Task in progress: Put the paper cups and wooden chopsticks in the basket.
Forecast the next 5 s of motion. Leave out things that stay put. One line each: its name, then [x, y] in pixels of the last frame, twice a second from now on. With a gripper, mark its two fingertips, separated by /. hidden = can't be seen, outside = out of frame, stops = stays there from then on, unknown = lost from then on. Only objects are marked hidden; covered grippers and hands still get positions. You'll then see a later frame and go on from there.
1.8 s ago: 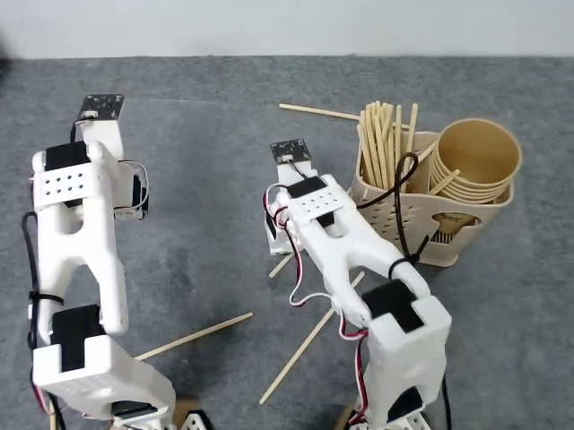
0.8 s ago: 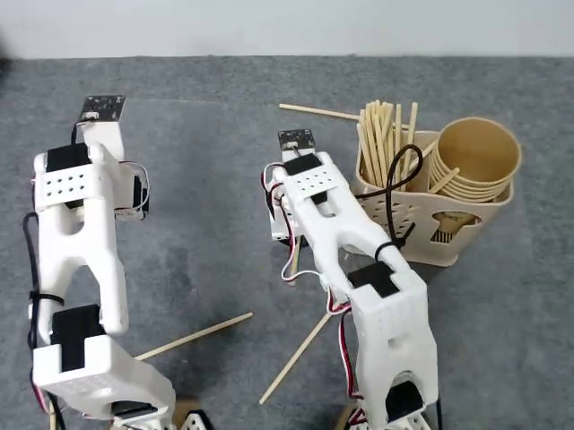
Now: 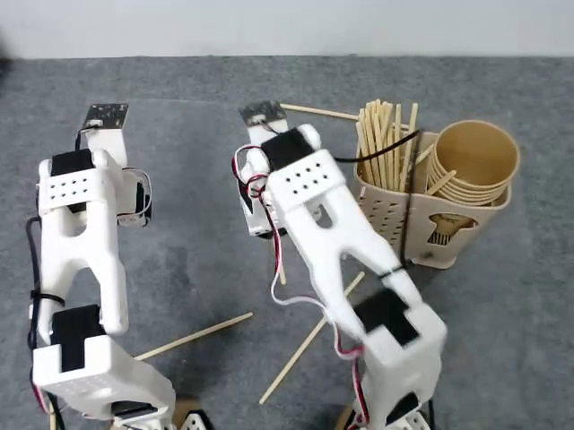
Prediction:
wooden chopstick: [273, 202] [275, 148] [405, 72] [418, 94] [409, 132] [403, 175] stops
beige plastic basket: [423, 203] [423, 203] [423, 203] [423, 203] [427, 206] [433, 210] stops
stack of brown paper cups: [473, 166] [473, 166] hidden [473, 166] [478, 167] [485, 168] stops
left gripper: [110, 214]/[143, 216] [116, 216]/[148, 218] [117, 215]/[149, 217] [117, 215]/[149, 217] [114, 215]/[147, 217] [107, 216]/[139, 218] [100, 219]/[132, 219] stops
right gripper: [268, 197]/[277, 195] [274, 159]/[285, 156] [399, 70]/[412, 70] [407, 105]/[420, 105] [388, 154]/[417, 148] [365, 212]/[408, 192] [342, 291]/[372, 259] [323, 330]/[346, 295] [312, 346]/[329, 313] [308, 345]/[318, 320] [305, 341]/[308, 327]

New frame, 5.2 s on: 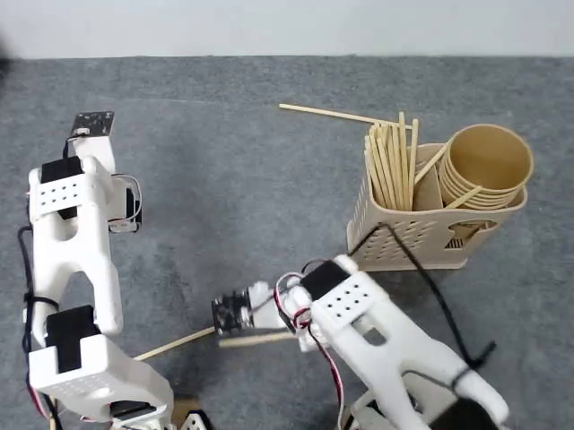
wooden chopstick: [300, 335] [331, 228] [362, 120] [395, 136] [423, 200] [431, 214] stops
left gripper: [100, 222]/[134, 223] [101, 224]/[134, 226] [101, 226]/[135, 228] [101, 227]/[135, 228] [49, 246]/[87, 241] [31, 290]/[68, 280] [34, 317]/[71, 305] [34, 332]/[69, 322] [27, 349]/[59, 342] [22, 358]/[54, 354] [22, 358]/[54, 354]
right gripper: [304, 340]/[304, 330] [333, 232]/[337, 223] [361, 124]/[371, 117] [390, 134]/[403, 131] [386, 148]/[429, 140] [334, 183]/[376, 165] [308, 208]/[347, 183] [296, 236]/[328, 209] [278, 274]/[298, 245] [250, 309]/[262, 279] [211, 338]/[218, 308]

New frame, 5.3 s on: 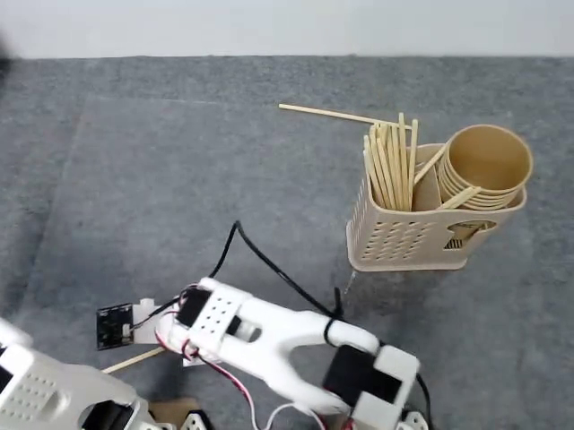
wooden chopstick: [176, 344] [169, 340] [197, 290] [248, 181] [351, 124] [436, 102] [477, 111] [485, 121] [474, 130] [470, 134] [461, 159]
wooden chopstick: hidden hidden hidden hidden hidden [158, 86] [268, 74] [336, 90] [357, 106] [369, 116] [379, 139]
left gripper: [22, 358]/[54, 354] [36, 360]/[50, 357] [34, 354]/[41, 352] outside outside [135, 34]/[147, 33] [237, 17]/[249, 16] [310, 27]/[322, 27] [338, 37]/[351, 39] [350, 47]/[363, 50] [345, 69]/[369, 76]
right gripper: [187, 355]/[192, 326] [181, 344]/[183, 332] [209, 297]/[212, 288] [256, 192]/[263, 184] [351, 147]/[363, 142] [426, 132]/[440, 132] [452, 136]/[464, 141] [456, 144]/[467, 150] [448, 152]/[459, 157] [445, 156]/[457, 161] [437, 158]/[472, 162]

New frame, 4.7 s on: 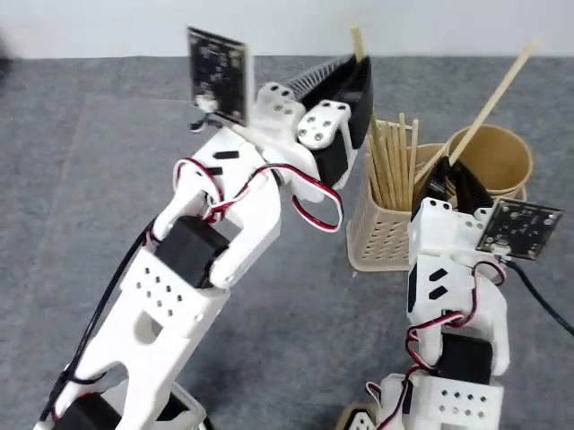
wooden chopstick: [470, 134] [454, 175] [439, 216] stops
wooden chopstick: [374, 122] [382, 150] [389, 179] stops
left gripper: [354, 55]/[368, 56] [339, 78]/[370, 88] [323, 102]/[373, 120] [168, 138]/[183, 143] [141, 193]/[148, 193] [150, 218]/[156, 218] [172, 232]/[178, 234] [209, 249]/[215, 250] [212, 262]/[218, 263] [212, 266]/[218, 267] [212, 270]/[218, 271]
right gripper: [445, 157]/[457, 161] [432, 158]/[482, 163] [420, 159]/[508, 165] [351, 223]/[373, 222] [321, 241]/[328, 237] [291, 244]/[298, 238] [267, 231]/[273, 226] [260, 232]/[267, 227] [275, 264]/[281, 259] [292, 259]/[298, 255] [306, 259]/[313, 255]

